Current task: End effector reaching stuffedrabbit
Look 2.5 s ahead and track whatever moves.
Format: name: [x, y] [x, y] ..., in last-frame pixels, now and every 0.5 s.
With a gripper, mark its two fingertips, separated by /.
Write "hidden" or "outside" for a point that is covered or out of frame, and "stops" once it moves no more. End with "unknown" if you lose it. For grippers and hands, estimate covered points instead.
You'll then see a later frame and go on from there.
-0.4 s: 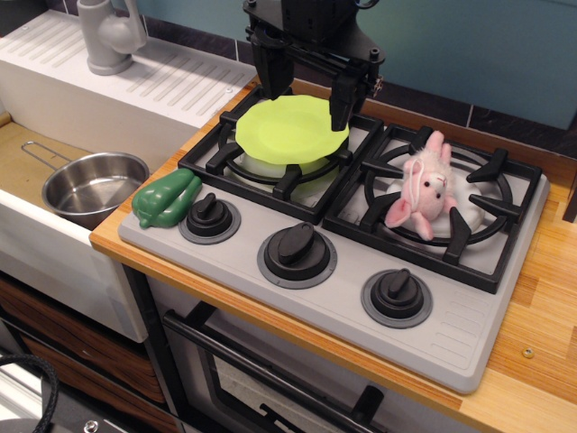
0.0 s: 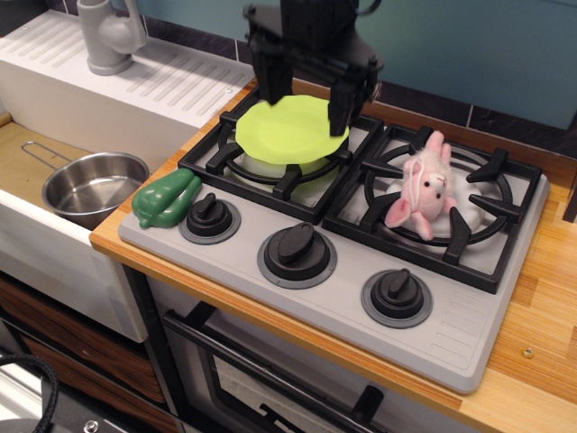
black robot gripper: [273, 104]/[337, 135] [357, 128]/[425, 154] [384, 142]/[456, 161] [391, 188]/[462, 205] [408, 193]/[479, 209] [408, 193]/[479, 209]

